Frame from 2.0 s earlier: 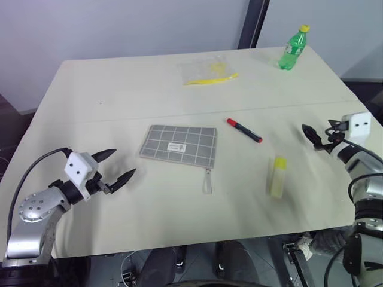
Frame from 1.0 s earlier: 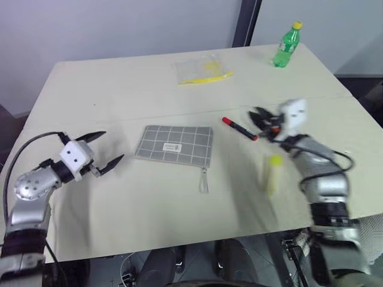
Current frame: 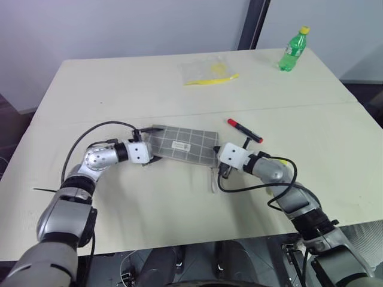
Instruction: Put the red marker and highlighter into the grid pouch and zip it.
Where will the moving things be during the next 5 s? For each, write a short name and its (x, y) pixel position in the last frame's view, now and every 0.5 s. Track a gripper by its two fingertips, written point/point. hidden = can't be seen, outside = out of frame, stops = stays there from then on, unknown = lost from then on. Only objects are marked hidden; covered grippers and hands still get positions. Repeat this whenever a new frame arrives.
gray grid pouch: (183, 145) (179, 143) (177, 136) (180, 131) (187, 129) (189, 128) (177, 128) (168, 128) (171, 128) (181, 130) (189, 135)
red and black marker: (245, 130) (242, 130) (241, 130) (240, 129) (240, 129) (240, 129) (240, 129) (240, 129) (241, 123) (218, 145) hidden
left gripper: (164, 129)/(163, 157) (163, 141)/(159, 150) (160, 141)/(158, 147) (163, 138)/(162, 145) (170, 137)/(169, 144) (171, 136)/(171, 143) (161, 136)/(160, 142) (153, 135)/(153, 141) (154, 134)/(154, 141) (165, 134)/(164, 141) (173, 137)/(171, 143)
right gripper: (212, 160)/(214, 148) (213, 150)/(221, 137) (206, 154)/(222, 144) (196, 154)/(211, 148) (179, 150)/(185, 146) (175, 146)/(177, 142) (209, 137)/(222, 128) (237, 132)/(258, 122) (245, 133)/(253, 129) (229, 155)/(233, 148) (217, 155)/(224, 142)

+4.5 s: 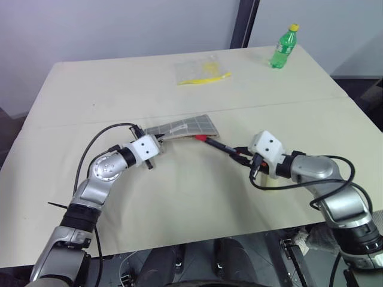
gray grid pouch: (181, 130) (189, 135) (197, 141) (200, 140) (203, 141) (204, 142) (205, 142) (207, 143) (207, 147) (208, 146) (214, 149)
yellow highlighter: (274, 175) (274, 175) (274, 175) hidden (275, 179) (264, 156) (239, 165) (235, 163) (222, 159) hidden hidden
left gripper: (165, 134)/(164, 141) (173, 137)/(171, 143) (181, 139)/(179, 145) (182, 140)/(180, 146) (186, 140)/(183, 147) (186, 141)/(183, 148) (187, 142)/(185, 148) (190, 144)/(187, 151) (193, 147)/(190, 153) (195, 147)/(191, 154) (198, 146)/(195, 153)
right gripper: (229, 155)/(233, 148) (217, 155)/(224, 142) (204, 156)/(215, 135) (226, 168)/(246, 151) (249, 182)/(272, 179) (257, 166)/(272, 162) (242, 175)/(249, 165) (238, 172)/(244, 162) (225, 166)/(226, 155) (210, 156)/(211, 147) (212, 162)/(217, 143)

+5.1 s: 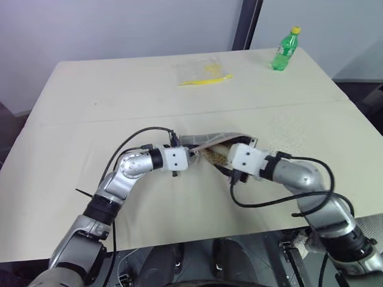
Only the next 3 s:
gray grid pouch: (215, 149) (218, 147) (220, 143) (220, 146) (221, 148) (216, 149) (209, 149)
left gripper: (199, 145)/(196, 152) (201, 142)/(197, 150) (208, 141)/(203, 148) (206, 141)/(202, 148) (206, 142)/(202, 149) (190, 139)/(189, 154) (168, 135)/(173, 160)
right gripper: (212, 164)/(219, 142) (214, 179)/(227, 150) (198, 175)/(213, 160) (192, 167)/(209, 158) (195, 161)/(202, 154) (217, 169)/(226, 158) (243, 184)/(256, 165)

